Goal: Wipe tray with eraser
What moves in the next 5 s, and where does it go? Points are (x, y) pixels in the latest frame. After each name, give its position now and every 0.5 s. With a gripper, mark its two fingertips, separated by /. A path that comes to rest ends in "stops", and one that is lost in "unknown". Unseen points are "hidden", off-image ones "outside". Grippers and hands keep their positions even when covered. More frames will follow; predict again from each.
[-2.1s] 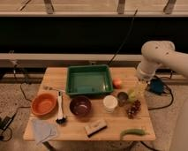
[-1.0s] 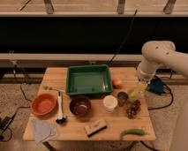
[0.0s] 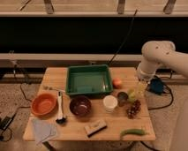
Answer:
wooden eraser with black felt: (96, 128) (96, 128) (96, 128) (96, 128) (96, 128) (96, 128) (96, 128) (96, 128) (96, 127) (95, 124) (92, 120)
robot's right gripper: (137, 97)/(134, 79) (135, 101)/(130, 82) (120, 111)/(112, 92) (110, 123)/(99, 103) (110, 131)/(97, 112) (109, 131)/(97, 113) (107, 132)/(96, 114) (106, 134)/(96, 117) (103, 129)/(100, 122) (102, 122)/(101, 121) (99, 118)/(98, 117)

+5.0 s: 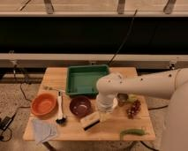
wooden eraser with black felt: (92, 120) (86, 108) (87, 95) (93, 86) (99, 81) (97, 80) (95, 80) (93, 80) (93, 81) (90, 79) (87, 77)
robot's right gripper: (99, 118)/(98, 117) (94, 106)/(94, 105) (95, 95)/(94, 93) (99, 86)/(99, 85) (105, 83)/(105, 82) (105, 83)/(105, 82) (101, 81)/(100, 80) (98, 82)/(98, 81) (98, 83)/(98, 82) (97, 80)/(97, 79) (92, 78)/(92, 77)

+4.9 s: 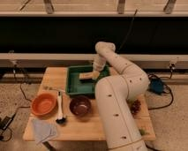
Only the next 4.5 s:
wooden eraser with black felt: (88, 76) (85, 79) (90, 83) (97, 82) (95, 76) (88, 76) (86, 80) (91, 82) (93, 80) (90, 81)
robot's right gripper: (93, 78)/(93, 77) (89, 81)/(89, 80) (95, 85)/(95, 84) (102, 84)/(102, 83) (101, 78)/(101, 77) (93, 77)/(93, 76) (90, 82)/(90, 81) (97, 84)/(97, 83) (100, 83)/(100, 82) (94, 82)/(94, 81)

